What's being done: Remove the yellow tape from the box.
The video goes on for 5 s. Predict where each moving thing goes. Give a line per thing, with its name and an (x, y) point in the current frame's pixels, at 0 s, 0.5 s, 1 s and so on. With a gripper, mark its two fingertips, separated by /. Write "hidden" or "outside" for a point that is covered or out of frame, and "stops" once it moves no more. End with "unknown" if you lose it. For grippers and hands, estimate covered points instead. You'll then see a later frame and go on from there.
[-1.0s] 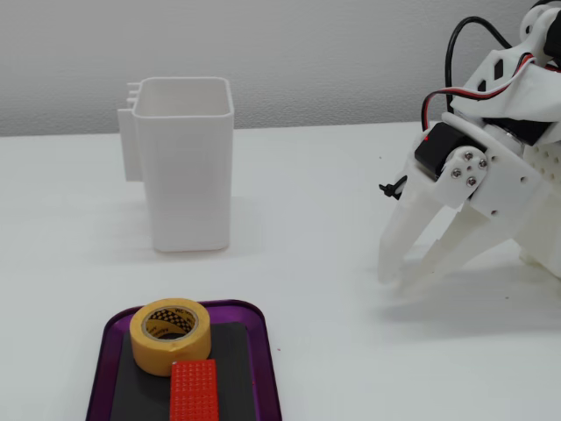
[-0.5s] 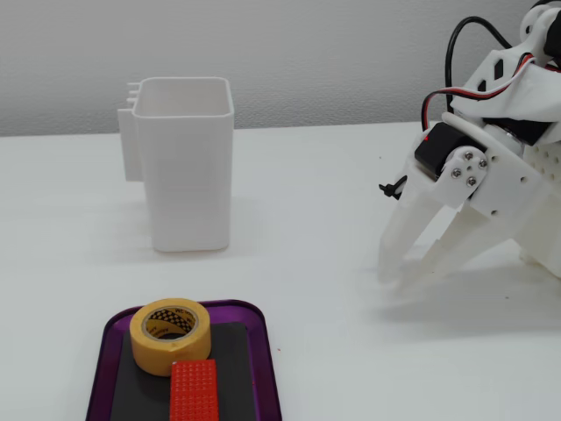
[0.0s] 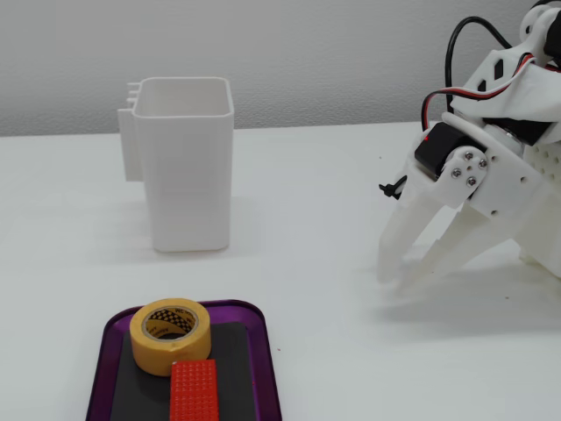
yellow tape roll: (170, 337) (170, 337) (170, 337) (170, 337) (170, 337) (170, 337) (170, 337) (171, 333) (169, 266) (221, 184) (313, 269)
gripper: (419, 238)/(422, 241) (400, 211)/(401, 212) (344, 163)/(345, 164) (238, 240)/(247, 258) (229, 255)/(237, 273) (227, 262)/(235, 280) (233, 280)/(241, 298) (243, 302)/(245, 305) (199, 235)/(200, 236) (261, 153)/(261, 154) (338, 248)/(339, 249)

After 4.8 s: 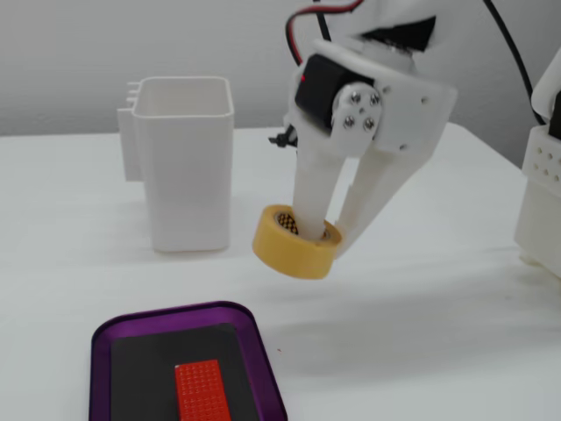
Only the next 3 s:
yellow tape roll: (296, 242) (337, 309) (339, 319) stops
gripper: (318, 218)/(318, 219) (349, 269)/(350, 270) (359, 255)/(377, 273) (374, 131)/(394, 148) (400, 221)/(412, 240) (407, 224)/(408, 225) (407, 224)/(408, 224)

